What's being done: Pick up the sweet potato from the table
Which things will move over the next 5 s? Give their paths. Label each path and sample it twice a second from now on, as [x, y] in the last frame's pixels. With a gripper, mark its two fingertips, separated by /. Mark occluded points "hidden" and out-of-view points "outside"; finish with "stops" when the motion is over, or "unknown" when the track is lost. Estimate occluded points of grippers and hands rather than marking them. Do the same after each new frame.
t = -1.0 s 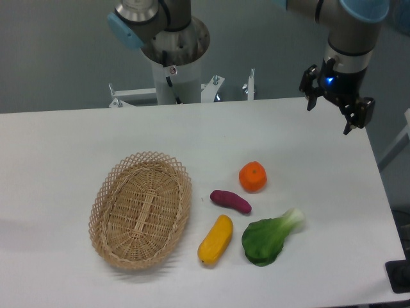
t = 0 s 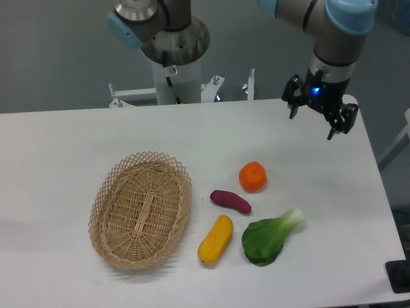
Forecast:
purple sweet potato: [231, 201] [231, 201] [231, 201] [231, 201] [231, 201] [231, 201] [231, 201] [230, 204] [234, 204] [246, 203] [265, 190]
gripper: [333, 136]/[298, 116] [296, 155]/[259, 149] [264, 185]/[229, 186] [251, 194]/[217, 197] [261, 195]/[229, 207] [246, 199]/[215, 212] [244, 194]/[214, 206] [238, 197]/[221, 204] [235, 199]/[226, 203] [253, 196]/[244, 199] [276, 206]/[265, 205]

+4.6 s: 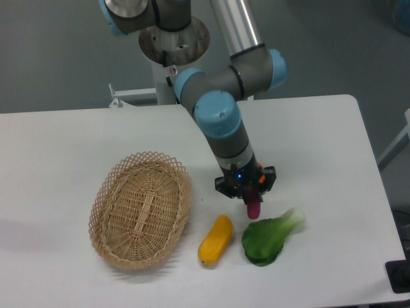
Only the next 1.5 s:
purple sweet potato: [251, 203] [269, 187] [286, 170] [300, 158]
gripper: [259, 197]/[249, 199] [280, 207]/[269, 206] [305, 175]/[294, 172] [309, 161]/[299, 157]

